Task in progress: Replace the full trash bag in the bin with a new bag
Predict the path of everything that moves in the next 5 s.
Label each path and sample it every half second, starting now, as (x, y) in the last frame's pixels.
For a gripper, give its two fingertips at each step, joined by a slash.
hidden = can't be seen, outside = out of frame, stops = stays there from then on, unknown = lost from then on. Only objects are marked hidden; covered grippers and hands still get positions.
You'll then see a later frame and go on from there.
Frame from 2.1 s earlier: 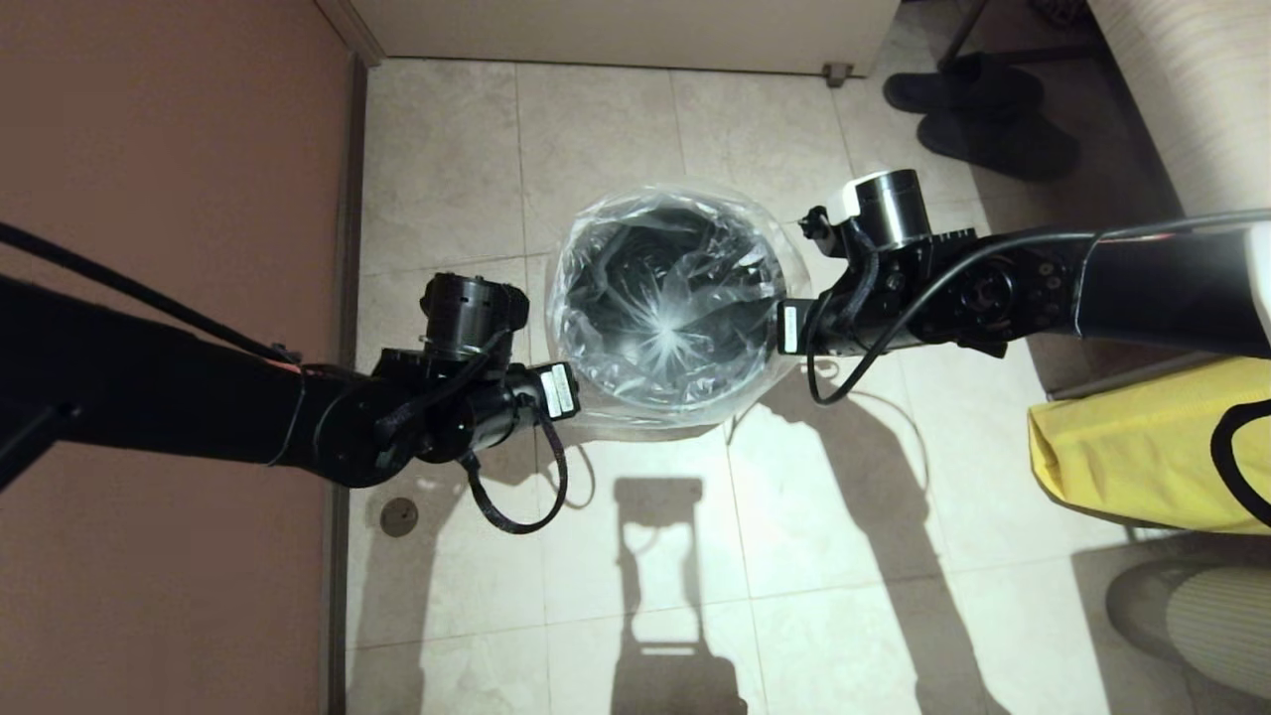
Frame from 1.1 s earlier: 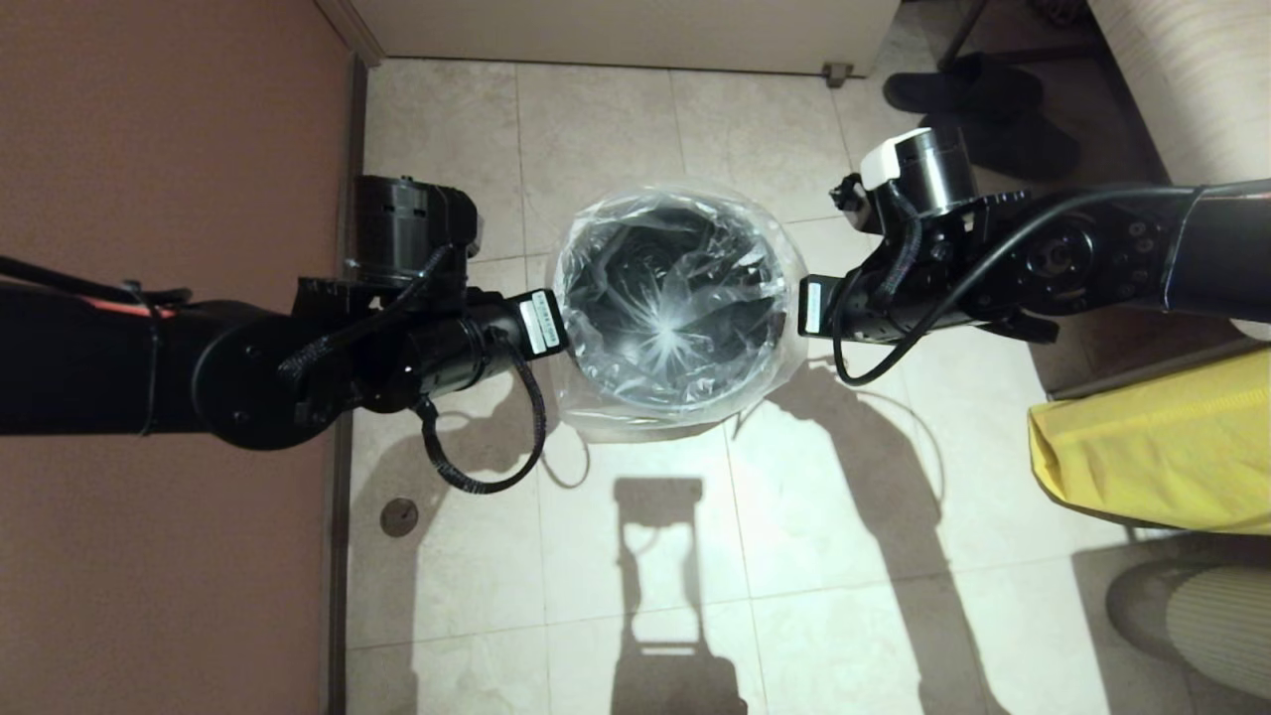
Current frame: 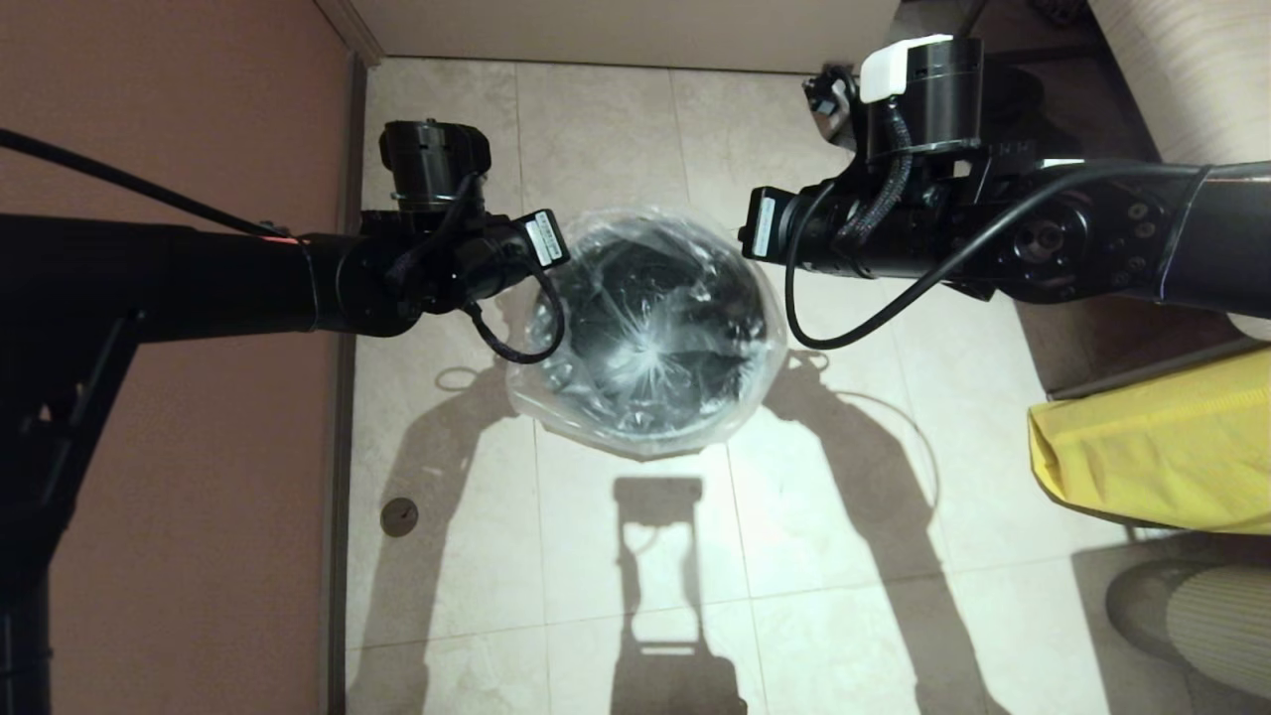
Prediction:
clear plastic trash bag: (649, 334) (653, 337) (657, 340) (659, 342) (662, 344) (664, 346) (668, 347) stops
round black trash bin: (651, 332) (656, 336) (661, 340) (662, 341) (663, 342) (664, 344) (666, 345) stops
robot's left gripper: (544, 244)/(545, 244) (554, 239)/(556, 238) (568, 240)/(570, 240) (569, 242)/(571, 242) (574, 255)/(575, 254) (578, 264)/(579, 263) (580, 261)/(581, 260) (587, 261)/(588, 261) (583, 257)/(584, 256) (577, 265)/(578, 265) (573, 281)/(574, 281)
robot's right gripper: (742, 233)/(744, 233) (725, 219)/(727, 219) (696, 233)/(698, 233) (691, 258)/(693, 258) (710, 250)/(711, 250) (731, 228)/(732, 228) (738, 237)/(739, 237) (750, 243)/(752, 243) (762, 251)/(764, 251) (771, 248)/(773, 249) (785, 239)/(787, 240)

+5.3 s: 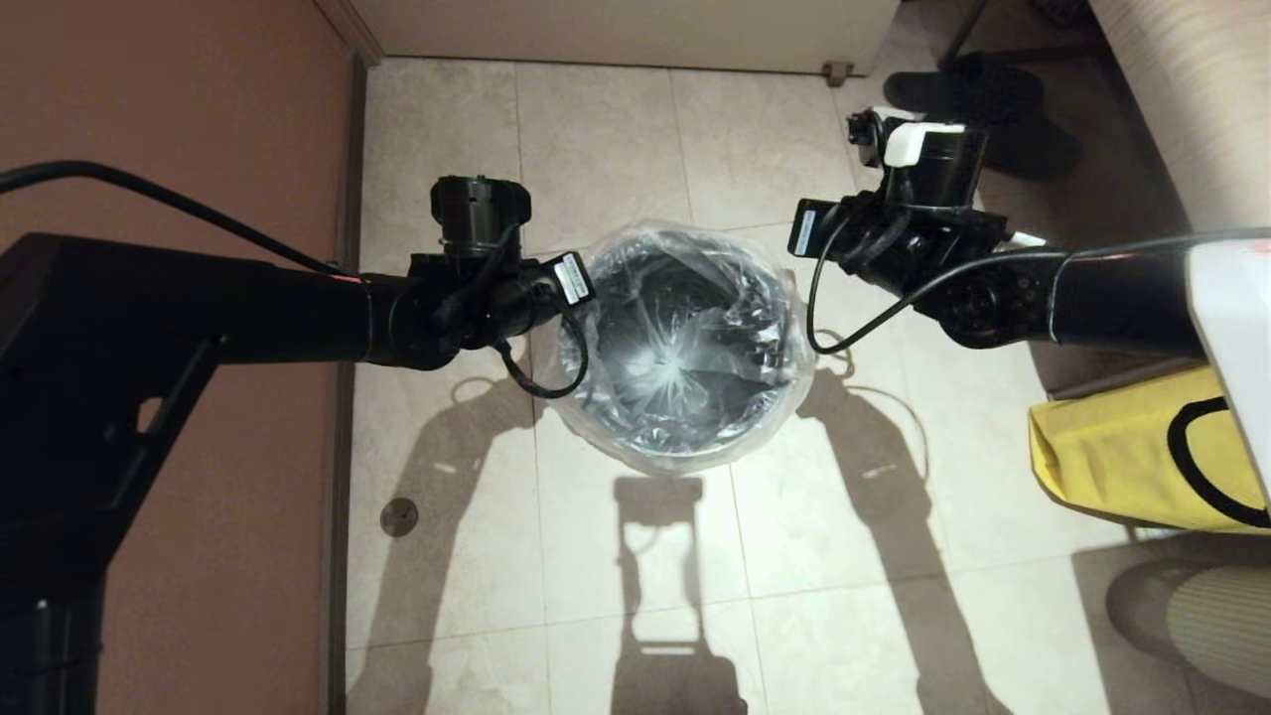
robot's left gripper: (572, 287)/(573, 287) (573, 295)/(575, 294) (580, 274)/(581, 274) (570, 278)/(572, 277) (543, 285)/(545, 284) (532, 286)/(533, 285) (524, 289)/(526, 288) (519, 298)/(520, 297) (504, 311)/(505, 310) (476, 335)/(478, 334) (443, 331)/(445, 331)
robot's right gripper: (805, 211)/(807, 211) (808, 225)/(810, 226) (777, 231)/(779, 232) (766, 261)/(768, 261) (778, 260)/(779, 260) (786, 272)/(788, 272) (780, 303)/(781, 303) (791, 290)/(793, 290) (795, 257)/(797, 257) (692, 295)/(694, 294) (640, 343)/(641, 342)

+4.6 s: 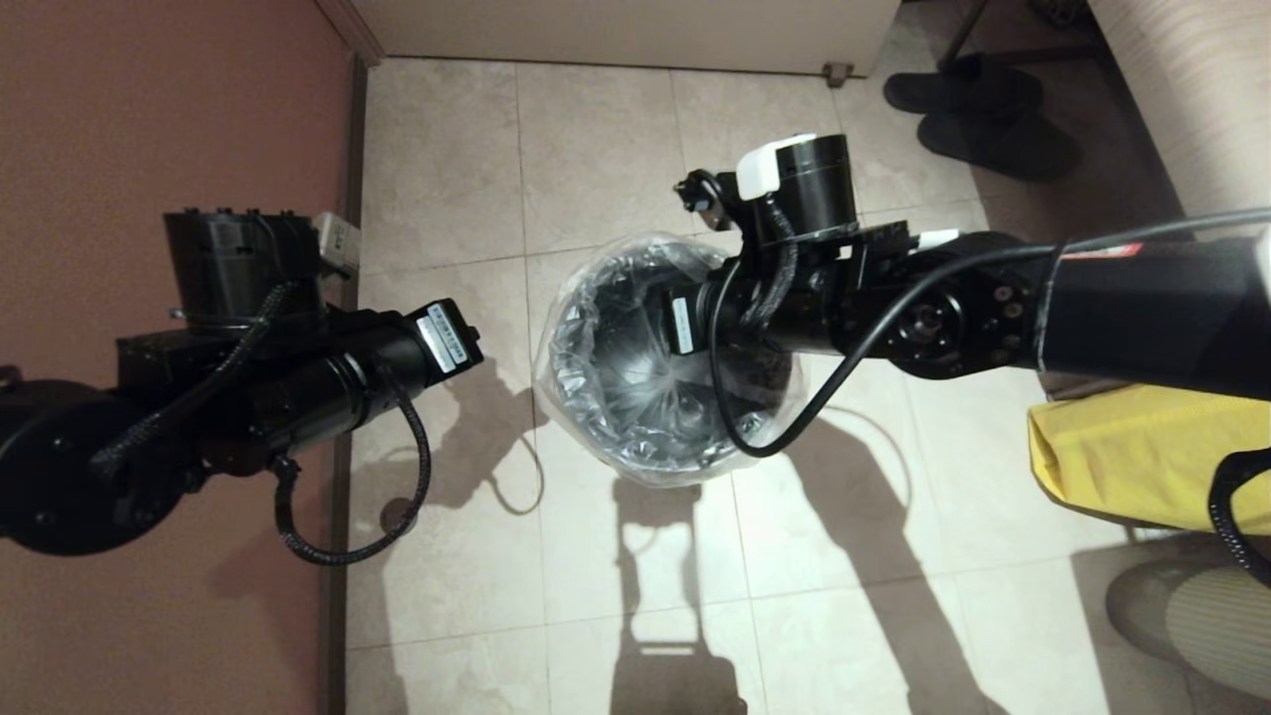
robot's left gripper: (471, 334)/(473, 334) (437, 335)/(439, 334) (392, 313)/(393, 312) (371, 298)/(372, 297) (369, 296)/(371, 296) (370, 296)/(371, 295) (371, 298)/(373, 297) (379, 308)/(380, 307) (382, 307)/(384, 306) (395, 320)/(397, 319) (390, 314)/(392, 314)
robot's right gripper: (674, 306)/(676, 306) (642, 352)/(643, 351) (649, 369)/(650, 368) (667, 383)/(668, 381) (676, 401)/(677, 400) (702, 419)/(703, 418) (658, 367)/(659, 366) (641, 372)/(642, 371) (643, 380)/(644, 379) (657, 319)/(659, 318) (810, 276)/(812, 275)

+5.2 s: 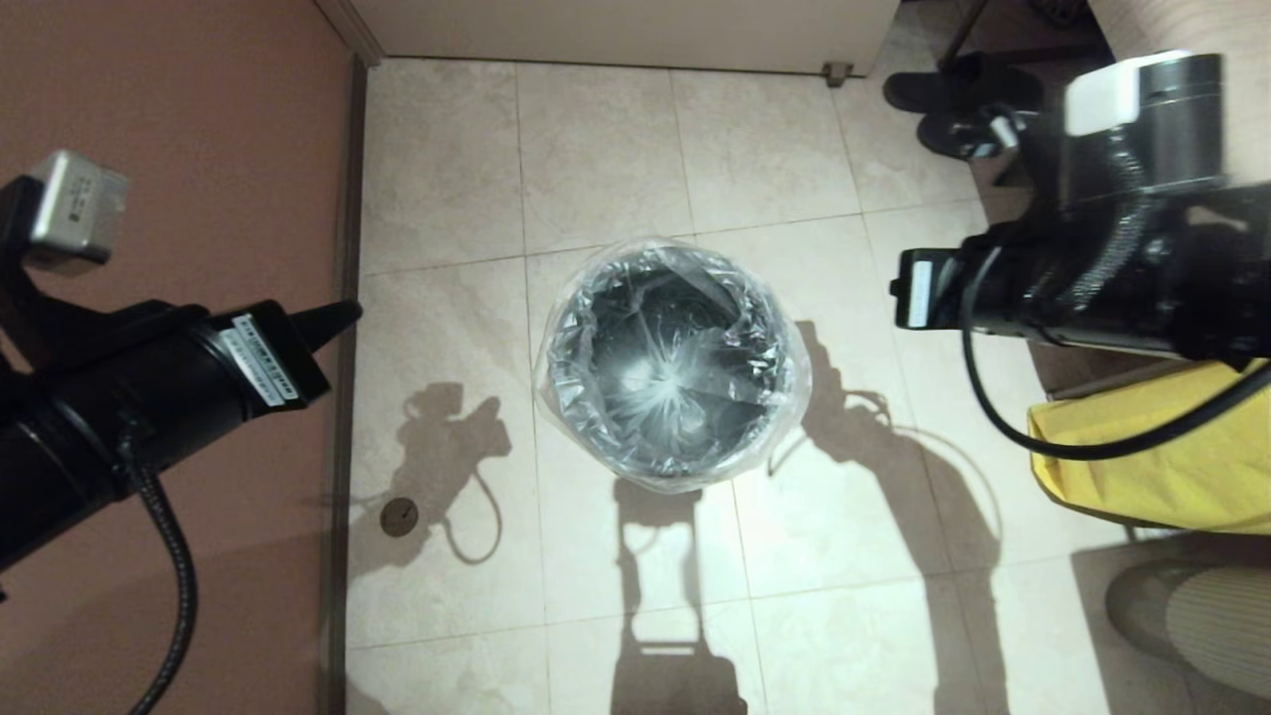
robot's left gripper: (350, 308)/(352, 307) (203, 375)/(205, 375) (125, 419)/(127, 418) (54, 460)/(57, 460) outside (1, 678)/(4, 678) outside outside outside outside outside
robot's right gripper: (896, 282)/(898, 282) (1198, 307)/(1201, 307) outside outside outside outside outside outside outside outside outside

